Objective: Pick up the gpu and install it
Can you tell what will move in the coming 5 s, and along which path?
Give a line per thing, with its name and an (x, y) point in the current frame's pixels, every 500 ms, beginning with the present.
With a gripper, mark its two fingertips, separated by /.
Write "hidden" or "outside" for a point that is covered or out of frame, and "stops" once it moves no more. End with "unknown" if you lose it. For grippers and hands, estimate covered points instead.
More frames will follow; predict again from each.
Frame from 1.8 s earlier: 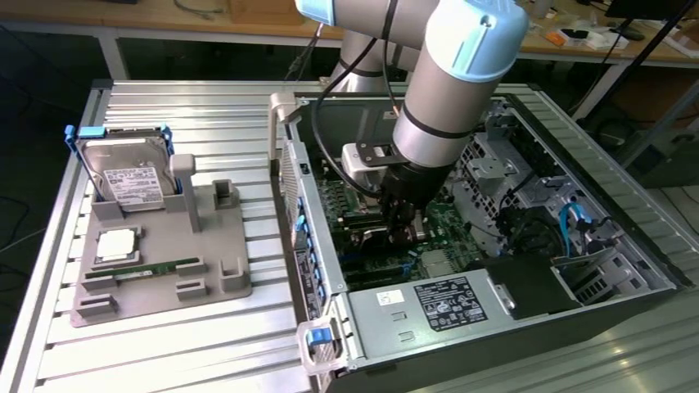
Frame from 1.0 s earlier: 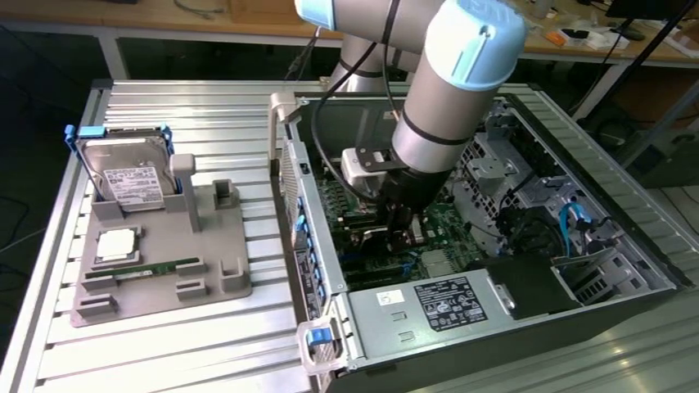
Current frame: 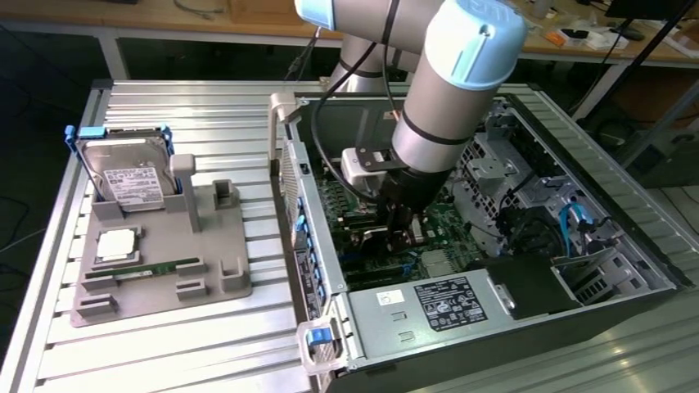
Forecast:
gripper: (379, 230)/(387, 251) (379, 230)/(387, 251) (379, 230)/(387, 251) (379, 230)/(387, 251) (380, 228)/(388, 249) (383, 222)/(391, 244) (385, 217)/(393, 239) (387, 212)/(395, 235) (388, 215)/(394, 231) (390, 221)/(392, 226) (391, 223)/(391, 223)

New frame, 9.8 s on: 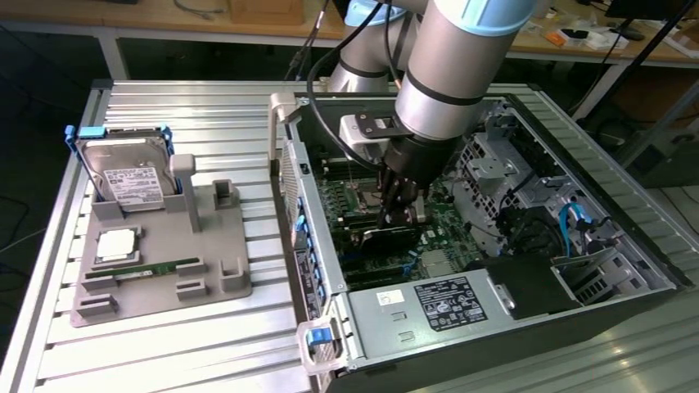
gripper: (385, 224)/(385, 224) (385, 224)/(385, 224) (385, 224)/(385, 224) (385, 224)/(385, 224) (385, 224)/(385, 224) (385, 223)/(385, 224) (385, 223)/(385, 223) (385, 223)/(385, 223) (384, 223)/(384, 224) (374, 224)/(374, 225) (368, 225)/(368, 225)

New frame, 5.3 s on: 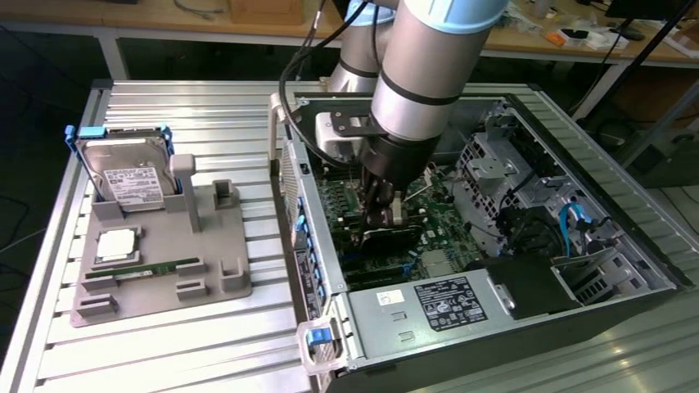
gripper: (368, 225)/(368, 226) (367, 226)/(368, 226) (367, 226)/(367, 226) (360, 226)/(360, 227) (354, 227)/(354, 228) (352, 227)/(352, 228) (352, 226)/(352, 226) (353, 223)/(353, 223) (353, 222)/(353, 223) (347, 223)/(348, 223) (344, 223)/(344, 223)

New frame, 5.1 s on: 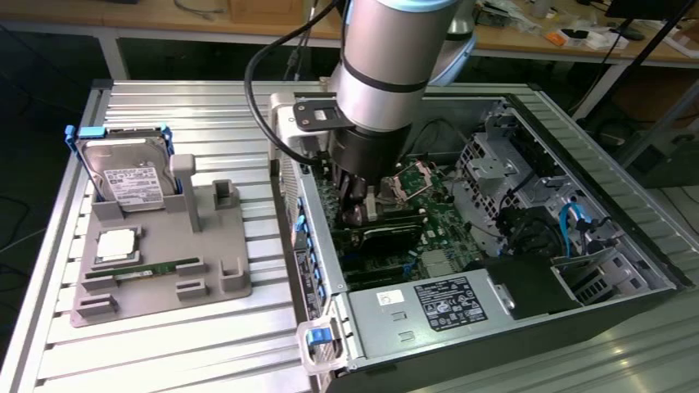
gripper: (344, 223)/(344, 223) (345, 219)/(345, 220) (338, 217)/(338, 218) (329, 219)/(329, 219) stops

